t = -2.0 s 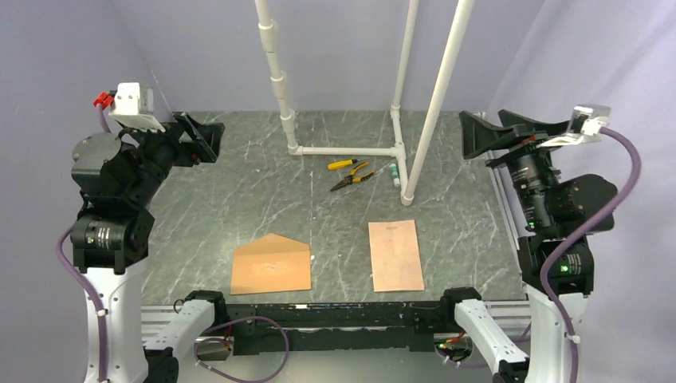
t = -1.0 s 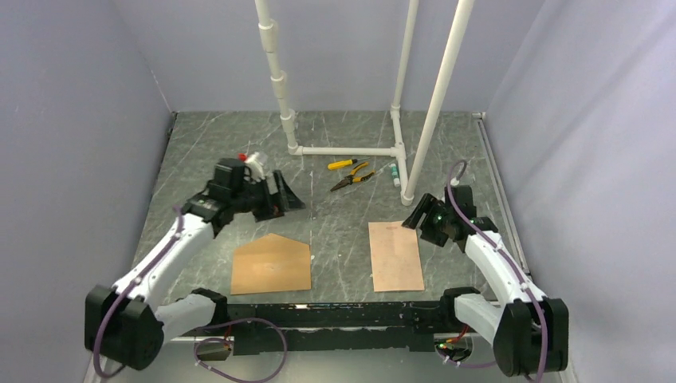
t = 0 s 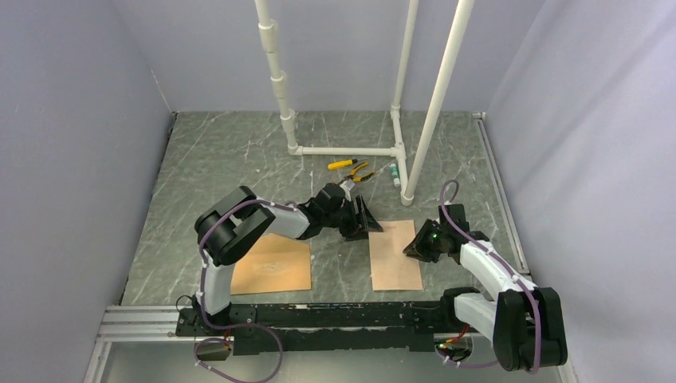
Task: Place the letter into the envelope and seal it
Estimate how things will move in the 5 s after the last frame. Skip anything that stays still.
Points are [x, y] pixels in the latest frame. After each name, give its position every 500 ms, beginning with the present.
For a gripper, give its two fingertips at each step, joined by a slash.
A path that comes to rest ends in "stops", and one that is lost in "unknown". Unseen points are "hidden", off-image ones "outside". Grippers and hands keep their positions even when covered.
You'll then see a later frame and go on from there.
tan letter sheet: [395, 255] [389, 254] [368, 215] [361, 214] [365, 212] [369, 196] [368, 194] [355, 197] [347, 210] [340, 224] [348, 212]
robot's left gripper: [368, 237]/[381, 230] [372, 239]/[372, 239] [361, 194]/[361, 194] [350, 192]/[350, 192] [349, 190]/[349, 190] [345, 195]/[346, 201] [350, 195]/[351, 195] [350, 185]/[350, 185] [348, 199]/[348, 200] [341, 216]/[341, 217] [326, 187]/[336, 200]
robot's right gripper: [405, 251]/[408, 253] [402, 248]/[408, 252] [390, 194]/[406, 202] [390, 184]/[396, 181] [389, 184]/[389, 184] [399, 169]/[399, 169] [398, 172]/[398, 170] [400, 213]/[404, 186] [384, 205]/[392, 182] [363, 231]/[362, 221] [368, 228]/[368, 228]

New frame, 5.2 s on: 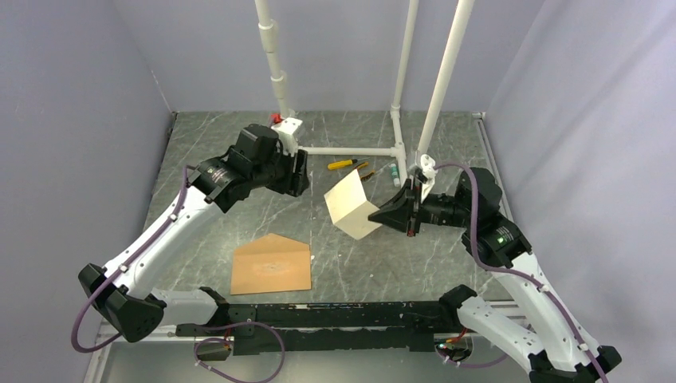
tan letter sheet: [353, 205] [344, 199] [346, 216] [344, 216] [354, 195] [358, 180] [358, 180] [363, 181] [358, 200] [359, 203] [357, 212]
brown envelope: [271, 266] [271, 266] [271, 266] [271, 266] [271, 266] [271, 266] [271, 266] [271, 266] [271, 266] [286, 260] [308, 250]
robot's left gripper: [291, 178]/[309, 184] [324, 188]/[335, 205] [345, 214]/[348, 225] [344, 220]/[345, 220] [353, 199]/[353, 200] [358, 184]/[358, 184] [357, 183]/[357, 183] [303, 198]/[325, 194] [253, 274]/[281, 260] [263, 268]/[291, 260] [302, 239]/[327, 244]
robot's right gripper: [368, 215]/[368, 214] [356, 203]/[356, 203] [353, 209]/[353, 209] [352, 212]/[353, 207] [373, 190]/[385, 173] [363, 178]/[367, 174] [362, 177]/[362, 176] [367, 176]/[367, 176] [360, 197]/[360, 197] [360, 198]/[360, 198] [364, 205]/[364, 205]

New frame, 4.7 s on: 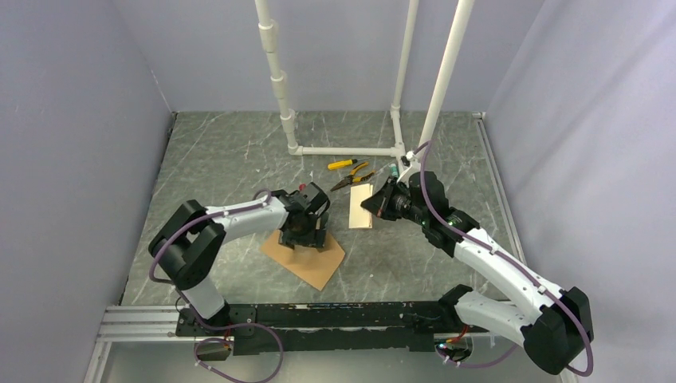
tan letter sheet: [361, 206] [353, 218] [322, 223] [320, 234] [319, 240] [318, 245] [316, 246] [315, 250] hidden hidden hidden
brown envelope: [305, 252] [312, 249] [314, 248] [315, 251] [317, 255] stops
robot's left gripper: [293, 247]/[319, 250] [298, 224]/[325, 223] [267, 256]/[288, 246] [268, 264]/[287, 253] [283, 259]/[294, 250] [282, 259]/[293, 251] [280, 260]/[290, 253] [287, 258]/[292, 255] [288, 257]/[293, 254] [283, 257]/[292, 252] [284, 253]/[293, 248]
robot's right gripper: [363, 203]/[363, 203] [352, 215]/[353, 215] [320, 220]/[320, 220] [320, 230]/[321, 230] [315, 242]/[315, 242] [309, 242]/[321, 239] [315, 243]/[324, 240] [314, 245]/[319, 244] [308, 247]/[317, 245] [306, 237]/[316, 234] [302, 238]/[312, 236]

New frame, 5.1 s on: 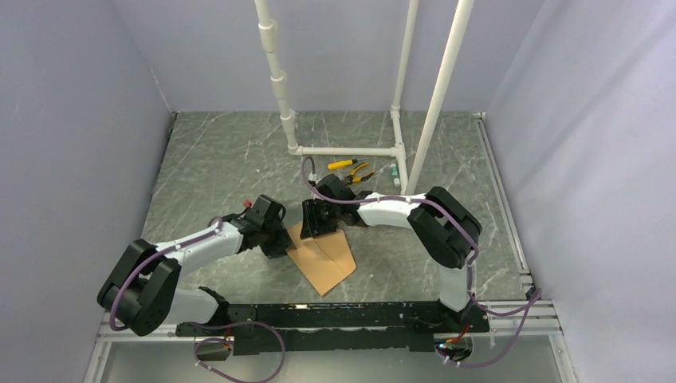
brown envelope: [321, 253] [320, 252] [319, 252] [320, 252] [320, 252] [311, 242] [306, 241] stops
green and white glue stick: [395, 173] hidden hidden [395, 173] [395, 174] [390, 176] [377, 174] [357, 176] [340, 189] [337, 200] [331, 208]
white glue cap: [396, 183] hidden hidden [396, 183] [396, 183] [394, 184] [380, 182] [361, 184] [348, 198] [346, 208] [341, 215]
robot's left gripper: [285, 253]/[294, 247] [284, 245]/[286, 244] [283, 232]/[284, 232] [312, 251]/[316, 250] [310, 252]/[314, 251] [301, 239]/[304, 238] [294, 227]/[305, 225] [298, 204]/[322, 201] [308, 189]/[327, 187] [315, 201]/[323, 194] [318, 204]/[324, 198]
robot's right gripper: [301, 237]/[311, 236] [305, 222]/[317, 220] [365, 193]/[380, 193] [383, 178]/[397, 177] [385, 170]/[400, 168] [383, 172]/[395, 171] [385, 176]/[390, 175] [342, 153]/[348, 152] [328, 188]/[331, 184] [326, 200]/[328, 194] [321, 205]/[322, 199]

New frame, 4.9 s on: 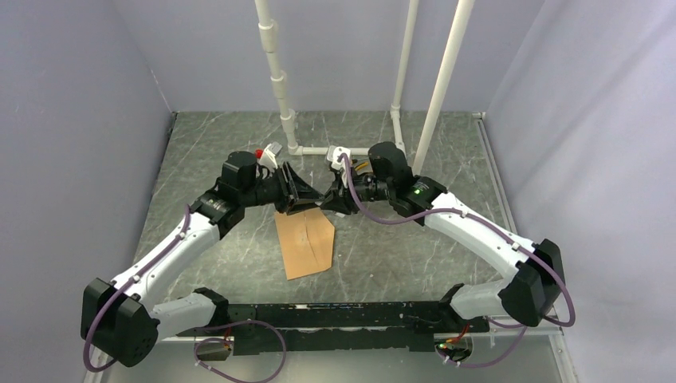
green and white glue stick: [331, 207] [333, 212] [332, 206] [338, 195] [338, 186] [337, 180] [336, 176] [334, 176] [331, 178] [331, 180] [327, 184]
white glue cap: [340, 215] [344, 218] [345, 213] [352, 201] [353, 191] [352, 185] [351, 181] [349, 180] [345, 179] [344, 182] [350, 183]
robot's left gripper: [319, 204]/[324, 198] [323, 206]/[323, 205] [324, 202]/[324, 201] [327, 189]/[328, 188] [326, 179]/[326, 179] [325, 173]/[326, 172] [324, 173]/[324, 172] [325, 178]/[326, 169] [326, 177]/[326, 174] [323, 176]/[323, 174] [316, 176]/[316, 175]
robot's right gripper: [321, 205]/[322, 199] [322, 210]/[324, 204] [335, 221]/[348, 201] [350, 189]/[354, 191] [355, 178]/[356, 180] [352, 179]/[353, 181] [346, 178]/[346, 179] [343, 177]/[343, 178] [336, 178]/[336, 179] [336, 180]/[335, 180] [351, 184]/[351, 183]

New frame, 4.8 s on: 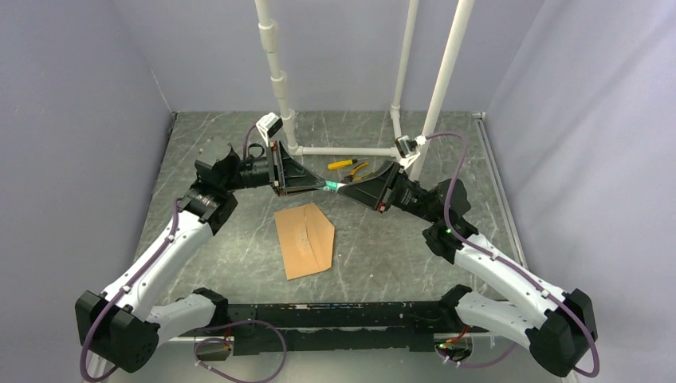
green and white glue stick: [331, 186] [319, 178] [303, 188] [301, 198] [301, 201] [299, 198] [304, 198] [311, 203] [311, 200] [308, 192] [300, 173]
white glue cap: [343, 188] [365, 172] hidden hidden hidden [370, 219] stops
robot's left gripper: [323, 181]/[323, 179] [312, 176]/[313, 174] [298, 186]/[301, 184] [296, 195]/[300, 194] [296, 198]/[299, 197] [294, 198]/[298, 197] [297, 195]/[300, 194] [304, 201]/[307, 200] [309, 202]/[311, 201] [301, 184]/[309, 182] [300, 174]/[304, 173]
robot's right gripper: [340, 187]/[340, 186] [360, 171]/[361, 169] [362, 194]/[368, 194] [367, 214]/[373, 213] [368, 220]/[373, 219] [363, 222]/[380, 217] [333, 201]/[346, 188] [313, 225]/[318, 206] [310, 215]/[311, 211] [299, 199]/[301, 196] [292, 187]/[294, 186]

